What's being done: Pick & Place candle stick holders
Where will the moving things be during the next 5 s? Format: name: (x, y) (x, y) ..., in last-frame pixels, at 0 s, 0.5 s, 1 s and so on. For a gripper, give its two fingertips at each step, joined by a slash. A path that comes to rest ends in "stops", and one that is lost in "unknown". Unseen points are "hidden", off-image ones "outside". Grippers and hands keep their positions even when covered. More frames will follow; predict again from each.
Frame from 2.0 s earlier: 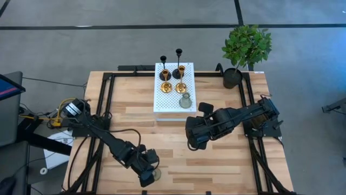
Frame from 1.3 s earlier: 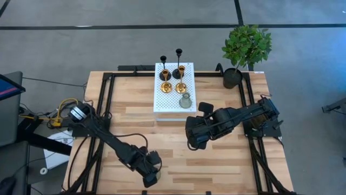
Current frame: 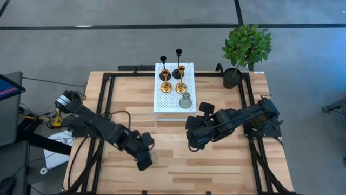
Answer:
green glass candle holder: (151, 157) (152, 136) (155, 119) (157, 106) (161, 103) (166, 100) stops
left gripper: (150, 159)/(151, 153) (151, 137)/(152, 131) (155, 119)/(154, 113) (158, 104)/(156, 100) (163, 101)/(160, 97) (168, 98)/(165, 94) (170, 98)/(166, 94) (171, 99)/(166, 93) (170, 99)/(164, 91) (162, 98)/(156, 91) (155, 100)/(150, 94)
right gripper: (193, 130)/(193, 128) (192, 128)/(192, 127) (192, 121)/(192, 119) (201, 110)/(201, 109) (214, 108)/(214, 107) (227, 107)/(227, 105) (230, 106)/(230, 105) stops

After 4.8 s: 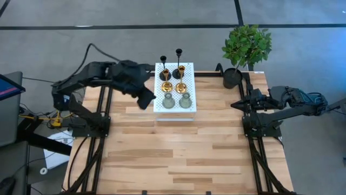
left gripper: (156, 97)/(151, 91) (153, 104)/(150, 98) (150, 110)/(149, 105) (145, 112)/(145, 107) (138, 111)/(140, 106) (127, 117)/(129, 113) (117, 124)/(120, 120) (114, 128)/(117, 123) (118, 129)/(121, 125) (124, 132)/(127, 128) (131, 135)/(133, 131)
right gripper: (230, 106)/(230, 105) (230, 105)/(230, 104) (230, 104)/(230, 103) (232, 104)/(232, 103) (235, 103)/(235, 102) (245, 102)/(245, 101) (251, 102)/(251, 101) (249, 103)/(249, 102) (242, 106)/(242, 105) (232, 112)/(232, 111) (222, 118)/(222, 117)

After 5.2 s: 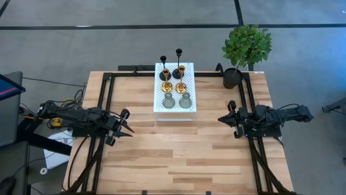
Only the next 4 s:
left gripper: (133, 136)/(135, 133) (134, 135)/(136, 132) (135, 134)/(136, 131) (135, 134)/(136, 131) (134, 136)/(136, 133) (133, 138)/(135, 135) (136, 131)/(137, 128) (138, 126)/(138, 122) (138, 126)/(138, 122)

